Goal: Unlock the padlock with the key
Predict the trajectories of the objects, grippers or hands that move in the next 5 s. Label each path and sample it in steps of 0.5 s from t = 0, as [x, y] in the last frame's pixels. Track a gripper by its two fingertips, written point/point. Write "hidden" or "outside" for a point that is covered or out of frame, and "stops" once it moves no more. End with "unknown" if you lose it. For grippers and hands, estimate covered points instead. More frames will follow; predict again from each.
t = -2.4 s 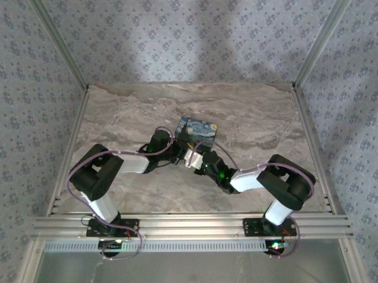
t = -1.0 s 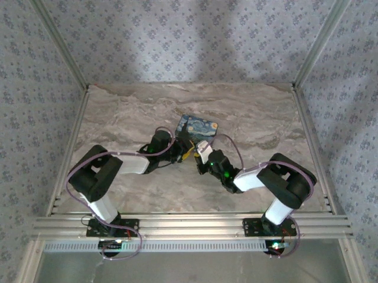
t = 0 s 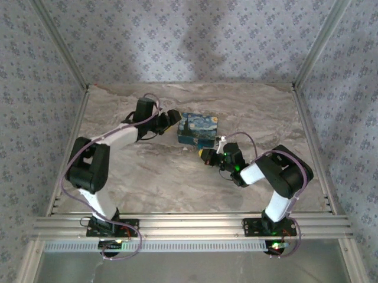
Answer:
robot's left gripper: [172, 126]/[181, 118] [176, 131]/[184, 125] [177, 132]/[184, 127] [175, 137]/[182, 132] [174, 141]/[181, 136] stops
robot's right gripper: [201, 152]/[201, 152] [202, 151]/[202, 151] [206, 154]/[209, 155] [205, 148]/[213, 149] [204, 141]/[211, 141] [200, 147]/[207, 147] [196, 145]/[201, 145] [195, 145]/[199, 144] [197, 146]/[200, 146] [199, 147]/[199, 147] [200, 148]/[200, 148]

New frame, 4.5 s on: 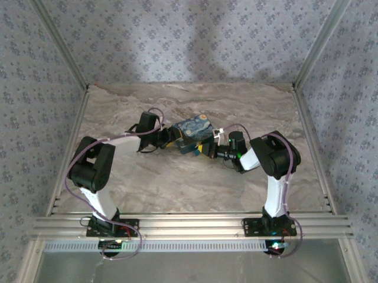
small blue padlock: [197, 151] [198, 151] [200, 149] [205, 150] [210, 149] [218, 157] [225, 178] [224, 188] [220, 188] [218, 187] [217, 187]
small silver key: [194, 156] [195, 156] [196, 154] [202, 153] [207, 152] [216, 162] [223, 183] [221, 193] [218, 193] stops
robot's left gripper: [174, 141]/[181, 137] [174, 142]/[180, 137] [174, 142]/[180, 137] [172, 143]/[180, 137] [159, 137]/[169, 130] [135, 132]/[151, 127] [123, 137]/[141, 131] stops
robot's right gripper: [199, 147]/[199, 147] [200, 148]/[200, 148] [203, 146]/[203, 146] [209, 145]/[209, 145] [214, 145]/[214, 145] [221, 150]/[221, 150] [227, 174]/[227, 174] [226, 185]/[226, 185] [220, 182]/[220, 182] [218, 181]/[221, 182] [222, 167]/[229, 167]

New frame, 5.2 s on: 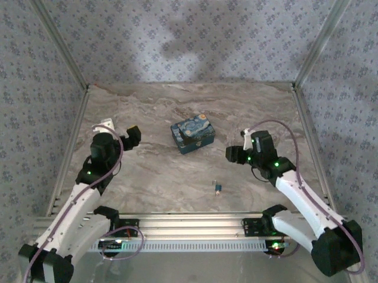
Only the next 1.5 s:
robot's left gripper: [114, 132]/[134, 127] [96, 126]/[120, 123] [98, 140]/[120, 137] [99, 143]/[120, 139]
robot's right gripper: [227, 151]/[238, 150] [248, 135]/[269, 138] [255, 134]/[276, 137] [250, 138]/[270, 138]

